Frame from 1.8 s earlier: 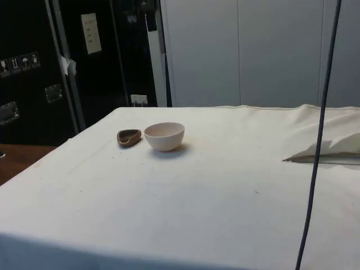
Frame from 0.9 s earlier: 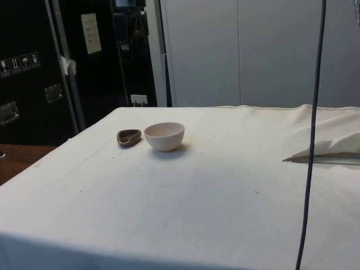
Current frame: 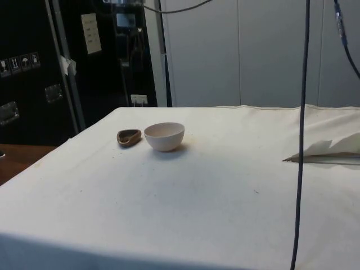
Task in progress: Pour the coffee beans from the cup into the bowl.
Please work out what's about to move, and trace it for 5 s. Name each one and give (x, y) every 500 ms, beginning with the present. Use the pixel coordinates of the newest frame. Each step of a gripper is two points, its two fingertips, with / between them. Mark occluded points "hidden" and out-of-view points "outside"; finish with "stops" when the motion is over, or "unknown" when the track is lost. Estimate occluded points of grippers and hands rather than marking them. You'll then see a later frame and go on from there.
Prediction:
black robot gripper: (127, 78)/(137, 75) (127, 88)/(137, 85) (127, 98)/(137, 93) (130, 101)/(140, 96) (125, 105)/(135, 100) (124, 110)/(133, 104) (124, 117)/(133, 110) (125, 124)/(134, 116) (126, 127)/(135, 119) (128, 131)/(137, 122) (129, 133)/(137, 126)

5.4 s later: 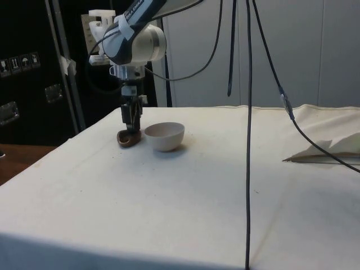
small brown cup: (129, 138) (130, 137) (128, 129) (128, 115) (131, 102) (138, 92) (145, 89) (150, 88) (153, 90) (155, 91) (156, 92)
black robot gripper: (130, 134)/(137, 129) (133, 133)/(135, 130) (132, 125)/(133, 123) (131, 111)/(133, 109) (134, 98)/(136, 96) (140, 89)/(142, 87) (147, 86)/(148, 84) (152, 85)/(154, 83) (156, 87)/(156, 84) (157, 88)/(158, 85) (159, 89)/(159, 86)

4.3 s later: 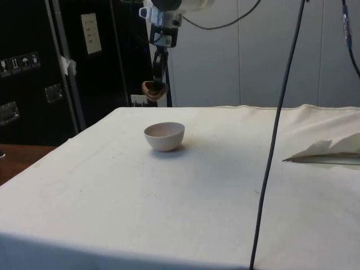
small brown cup: (154, 91) (156, 92) (157, 93) (159, 94) (162, 96) (164, 96) (164, 95) (164, 95) stops
black robot gripper: (157, 88)/(157, 85) (158, 88)/(159, 85) (159, 89)/(160, 86) (161, 89)/(162, 87) (164, 91)/(164, 88) (165, 90)/(165, 87) (165, 89)/(166, 87) (165, 89)/(165, 86) (165, 87)/(165, 84) (165, 86)/(165, 83) (164, 85)/(164, 82)

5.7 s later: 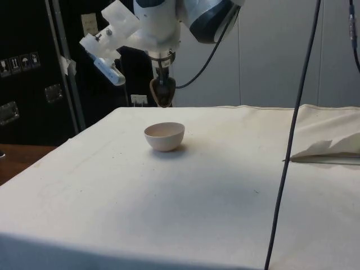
small brown cup: (163, 91) (163, 92) (163, 90) (163, 84) (162, 81) (161, 78) (158, 76) (156, 75) hidden hidden hidden
black robot gripper: (163, 83)/(163, 80) (163, 83)/(163, 80) (163, 81)/(163, 78) (163, 75)/(163, 72) (162, 72)/(162, 69) (161, 69)/(162, 66) (160, 67)/(160, 64) (158, 66)/(158, 63) (157, 67)/(157, 65) (156, 72)/(157, 69) (156, 75)/(157, 72)

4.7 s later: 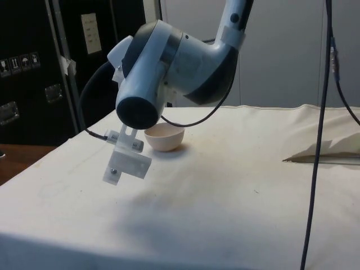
small brown cup: hidden hidden hidden hidden hidden hidden hidden (160, 70) (153, 73) (148, 78) (145, 84)
black robot gripper: (156, 74)/(157, 71) (156, 75)/(156, 72) (156, 75)/(156, 72) (154, 70)/(154, 67) (153, 65)/(153, 62) (153, 62)/(154, 59) (158, 60)/(159, 58) (161, 62)/(162, 59) (155, 65)/(156, 62) (151, 71)/(152, 68) (148, 77)/(149, 74)

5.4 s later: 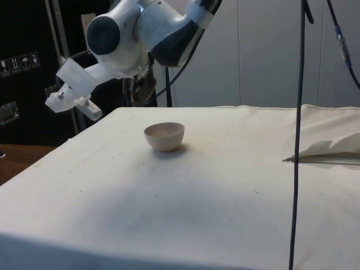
small brown cup: (143, 89) (142, 93) (141, 96) (143, 101) (146, 105) (149, 108) (149, 111) (148, 114) (147, 117) (147, 119) (148, 120)
black robot gripper: (146, 82)/(147, 79) (145, 86)/(146, 83) (144, 90)/(145, 87) (145, 95)/(147, 92) (149, 100)/(151, 97) (152, 103)/(153, 100) (153, 106)/(154, 103) (152, 110)/(154, 107) (153, 113)/(154, 110) (154, 115)/(155, 113) (155, 116)/(156, 114)

